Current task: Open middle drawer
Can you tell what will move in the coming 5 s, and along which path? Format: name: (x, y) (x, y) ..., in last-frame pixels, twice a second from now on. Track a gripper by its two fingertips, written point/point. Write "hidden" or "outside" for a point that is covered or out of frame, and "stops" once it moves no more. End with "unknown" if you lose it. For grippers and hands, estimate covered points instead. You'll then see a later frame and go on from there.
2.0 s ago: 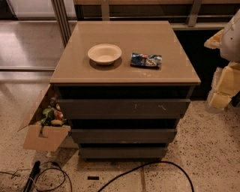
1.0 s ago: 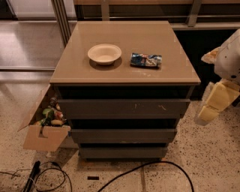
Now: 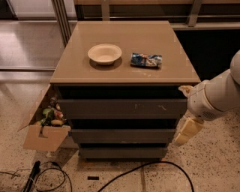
robot gripper: (179, 88)/(175, 144) (177, 87)/(179, 143) (177, 91)/(178, 147) (175, 110)/(173, 161) (169, 119)/(165, 167) (160, 124)/(156, 168) (158, 126)/(154, 169) (154, 128)/(148, 168) (148, 129)/(140, 167) (143, 130)/(132, 165) (141, 128)/(129, 162)

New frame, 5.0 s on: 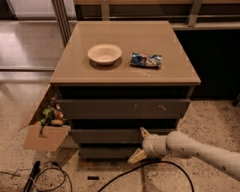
grey middle drawer: (123, 134) (123, 134) (123, 134) (123, 134) (123, 135) (123, 136) (123, 140) stops
robot gripper: (141, 128)/(129, 162) (142, 122)/(132, 154) (143, 120)/(133, 151) (142, 122)/(133, 149) (139, 126)/(133, 142) (137, 131)/(135, 140) (138, 140)/(136, 148) (139, 141)/(138, 149) (139, 142)/(138, 149) (140, 139)/(137, 153) (144, 130)/(136, 163)

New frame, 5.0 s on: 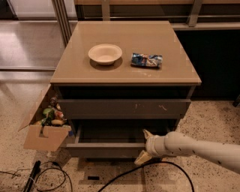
robot gripper: (144, 130)/(136, 163) (141, 136)/(136, 156) (140, 140)/(137, 152) (140, 144)/(139, 152) (142, 146)/(140, 155) (142, 146)/(140, 155) (142, 146)/(140, 155) (146, 138)/(140, 164) (149, 132)/(140, 170) (145, 136)/(138, 162) (143, 140)/(138, 157)

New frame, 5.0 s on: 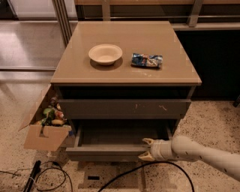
robot gripper: (143, 140)/(138, 157) (142, 147)/(139, 161) (142, 149)/(140, 162) (142, 149)/(140, 163) (142, 150)/(140, 163) (143, 149)/(140, 163) (146, 145)/(141, 162) (148, 137)/(141, 172) (146, 139)/(139, 171) (144, 147)/(140, 165) (144, 159)/(143, 162)

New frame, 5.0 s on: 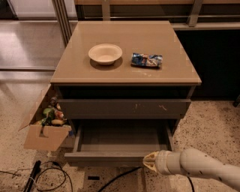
grey middle drawer: (124, 144) (124, 144) (124, 144) (124, 144) (124, 144) (124, 144) (124, 144) (124, 145) (124, 146) (124, 149) (124, 150)
robot gripper: (144, 159)/(143, 162) (152, 169)/(152, 172) (157, 161)/(155, 183) (155, 141)/(151, 183) (150, 133)/(147, 176) (150, 137)/(146, 177) (149, 141)/(144, 176) (147, 150)/(144, 165) (149, 154)/(148, 162) (151, 160)/(149, 168) (151, 161)/(150, 170)

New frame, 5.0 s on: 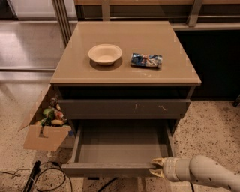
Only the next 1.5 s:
robot gripper: (151, 161)/(150, 170) (151, 161)/(150, 171) (155, 154)/(152, 182) (157, 147)/(155, 190)

